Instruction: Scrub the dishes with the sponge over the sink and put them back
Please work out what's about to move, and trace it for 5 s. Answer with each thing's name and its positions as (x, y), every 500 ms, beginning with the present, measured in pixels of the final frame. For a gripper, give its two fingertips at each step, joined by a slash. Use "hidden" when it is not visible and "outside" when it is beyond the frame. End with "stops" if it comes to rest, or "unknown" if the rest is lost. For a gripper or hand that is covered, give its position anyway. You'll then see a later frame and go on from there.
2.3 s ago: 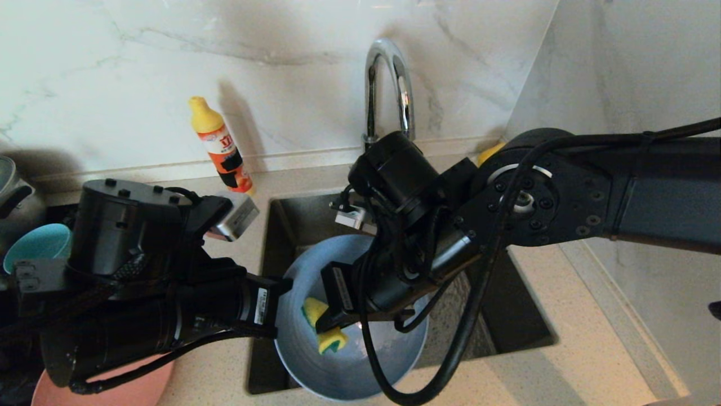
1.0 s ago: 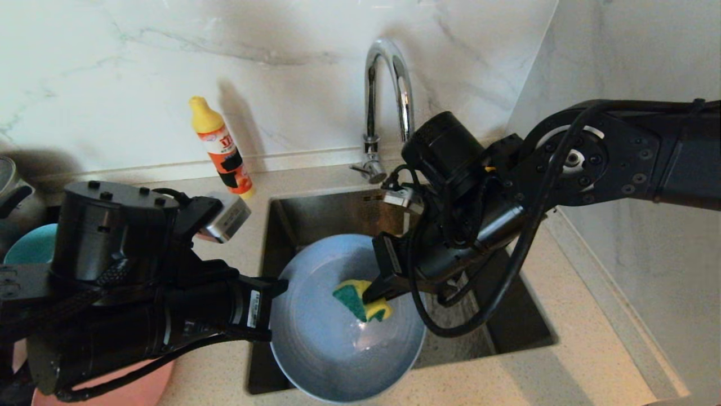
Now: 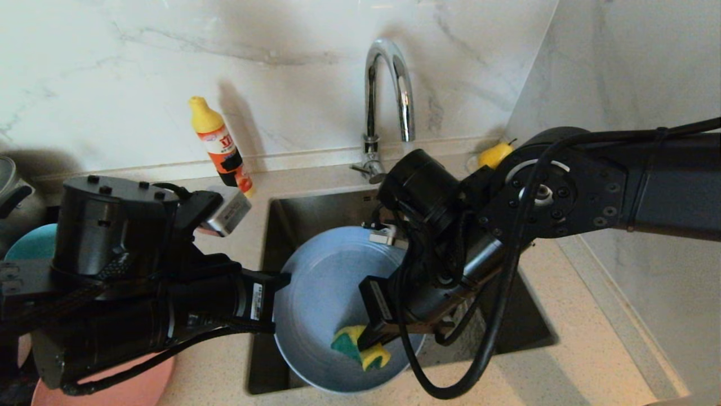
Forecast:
blue plate: (349, 309) (350, 309) (350, 308) (350, 308) (348, 306) (348, 309) (349, 305) (360, 274) (376, 251) (392, 253) (403, 259)
yellow and green sponge: (362, 347) (368, 338) (374, 328) (380, 321) (388, 336) (409, 300) (429, 272) (483, 231) (541, 224) (555, 228) (553, 238)
robot's left gripper: (284, 277)/(284, 277) (283, 282)/(284, 282) (282, 284)/(282, 284) (283, 276)/(283, 276) (282, 275)/(282, 276) (281, 278)/(281, 278) (281, 277)/(281, 277) (295, 255)/(296, 255) (320, 236)/(321, 236) (340, 235)/(341, 235) (362, 246)/(363, 246)
robot's right gripper: (364, 343)/(365, 343) (341, 331)/(342, 331) (364, 301)/(365, 301) (387, 319)/(388, 319) (392, 335)/(394, 335) (412, 299)/(413, 300) (429, 272)/(430, 273) (485, 229)/(486, 230) (548, 224)/(549, 225) (560, 229)/(561, 230) (557, 238)/(558, 239)

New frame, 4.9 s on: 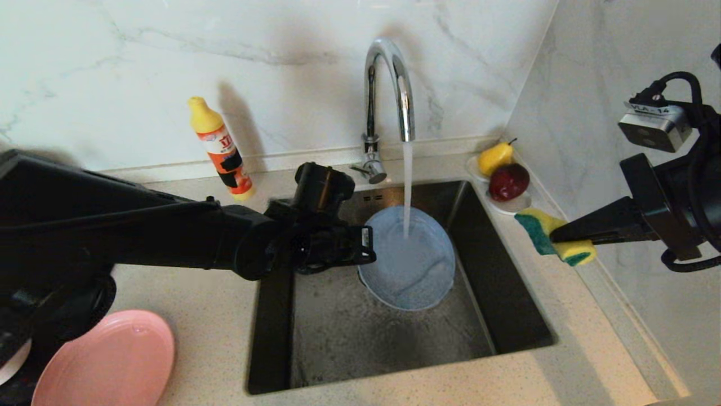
blue plate: (406, 258) (395, 261) (340, 241) (313, 228) (290, 216) (263, 207) (221, 213) (182, 218) (177, 226) (172, 234) (170, 237)
yellow and green sponge: (554, 237) (548, 242) (538, 253) (533, 257) (529, 260) (526, 262) (523, 262) (520, 262) (519, 267) (518, 271) (517, 275)
robot's left gripper: (357, 242)/(358, 242) (352, 246)/(352, 246) (295, 228)/(296, 228) (239, 212)/(240, 212) (226, 198)/(227, 198) (212, 194)/(212, 194) (166, 211)/(167, 211) (117, 226)/(118, 225) (105, 240)/(106, 240) (103, 249)/(115, 241) (68, 263)/(108, 239)
robot's right gripper: (559, 237)/(559, 238) (552, 242)/(553, 243) (541, 254)/(542, 254) (538, 265)/(539, 266) (537, 268)/(538, 268) (530, 264)/(531, 264) (529, 263)/(530, 263) (524, 263)/(525, 264) (520, 267)/(521, 268) (521, 273)/(521, 274) (520, 275)/(521, 276)

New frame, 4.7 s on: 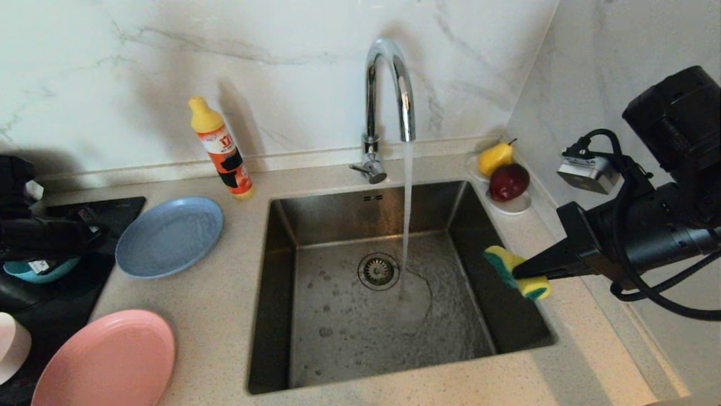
pink plate: (104, 368) (104, 368) (104, 368) (104, 368) (106, 367) (112, 364) (120, 363) (131, 361) (143, 360) (156, 353) (169, 343)
yellow and green sponge: (517, 273) (517, 276) (518, 280) (518, 283) (516, 285) stops
robot's left gripper: (89, 251)/(112, 236) (60, 277)/(97, 257) (23, 343)/(24, 342) (21, 379)/(48, 369) (32, 384)/(85, 356) (47, 375)/(104, 339) (63, 372)/(117, 330) (72, 374)/(125, 332) (89, 370)/(125, 343) (110, 359)/(111, 359) (118, 364)/(119, 363)
robot's right gripper: (521, 273)/(521, 274) (522, 278)/(523, 278) (521, 280)/(522, 281) (522, 285)/(523, 286) (519, 286)/(520, 287) (520, 287)/(521, 287) (521, 292)/(522, 292) (522, 293)/(523, 293) (516, 290)/(516, 290) stops

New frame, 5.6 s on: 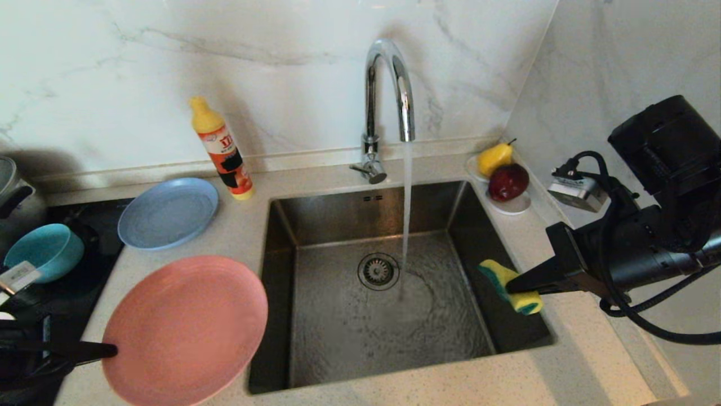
pink plate: (185, 330) (245, 293) (320, 278) (373, 277) (401, 274) (385, 269) (340, 263) (299, 252) (295, 253) (299, 259) (302, 283)
yellow and green sponge: (510, 286) (525, 286) (538, 286) (551, 288) (558, 287) (554, 292) (546, 302) (543, 309) (532, 332) (518, 359) (447, 391)
robot's left gripper: (111, 352)/(112, 352) (169, 297)/(170, 297) (262, 278)/(262, 278) (320, 273)/(321, 273) (348, 269)/(348, 269) (358, 272)/(358, 272) (303, 269)/(304, 269) (247, 246)/(248, 246) (238, 238)/(239, 238) (237, 248)/(238, 248) (230, 270)/(231, 270)
robot's right gripper: (514, 288)/(515, 288) (527, 286)/(528, 287) (544, 287)/(545, 288) (555, 289)/(556, 290) (564, 289)/(564, 289) (561, 288)/(562, 288) (549, 302)/(550, 302) (548, 312)/(549, 313) (547, 312)/(548, 312) (526, 354)/(527, 354) (453, 402)/(454, 402)

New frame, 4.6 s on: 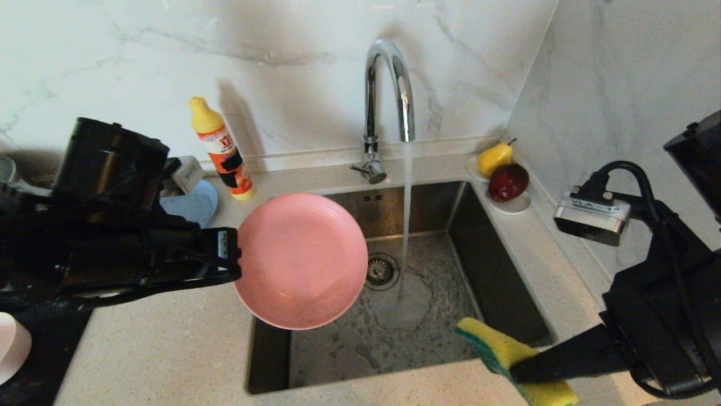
pink plate: (300, 261) (304, 284) (316, 286) (330, 299) (345, 319) (352, 331) (351, 336) (349, 342) stops
yellow and green sponge: (515, 364) (431, 392) (360, 401) (336, 394) (343, 375) (350, 357) (357, 336) (355, 323) (334, 332) (351, 360) (377, 354)
robot's left gripper: (233, 254)/(234, 253) (233, 270)/(233, 270) (249, 266)/(250, 267) (271, 273)/(272, 273) (286, 293)/(287, 293) (284, 304)/(285, 304) (282, 305)/(282, 305) (278, 316)/(278, 317) (279, 317)/(279, 318) (279, 313)/(279, 314) (278, 311)/(278, 312)
robot's right gripper: (518, 369)/(518, 369) (434, 402)/(435, 402) outside outside (336, 389)/(337, 388) (354, 350)/(356, 350) (367, 329)/(368, 329) (366, 299)/(367, 299) (342, 316)/(343, 316) (348, 361)/(349, 361) (384, 348)/(385, 348)

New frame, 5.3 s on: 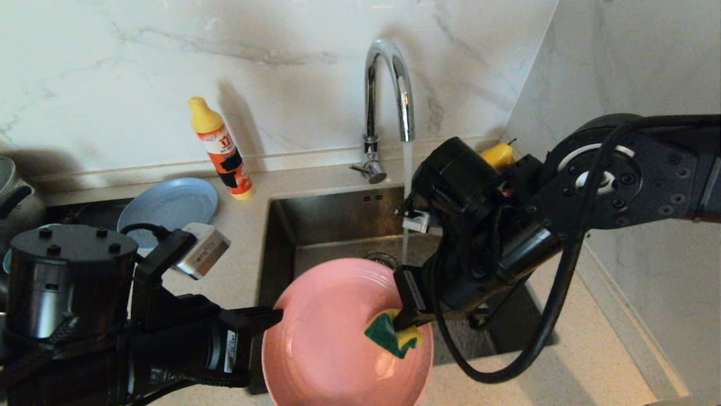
pink plate: (347, 343) (346, 351) (345, 353) (350, 338) (372, 311) (400, 282) (404, 279) (403, 282) (357, 270) (308, 253) (294, 240)
yellow and green sponge: (393, 333) (391, 300) (368, 308) (396, 283) (501, 247) (635, 215) (652, 223) (640, 241) (630, 258) (623, 273) (622, 276)
robot's left gripper: (277, 313)/(277, 313) (276, 318)/(277, 319) (276, 321)/(276, 321) (277, 315)/(278, 315) (306, 279)/(307, 279) (347, 257)/(347, 257) (363, 257)/(363, 257) (363, 262)/(363, 262) (309, 255)/(309, 255) (256, 236)/(257, 236) (245, 223)/(246, 223)
robot's right gripper: (400, 324)/(401, 324) (398, 294)/(399, 294) (366, 305)/(367, 305) (380, 297)/(381, 297) (552, 200)/(552, 200) (662, 202)/(662, 203) (659, 227)/(659, 227) (642, 242)/(642, 243) (627, 258)/(627, 259) (626, 274)/(626, 274) (624, 277)/(625, 278)

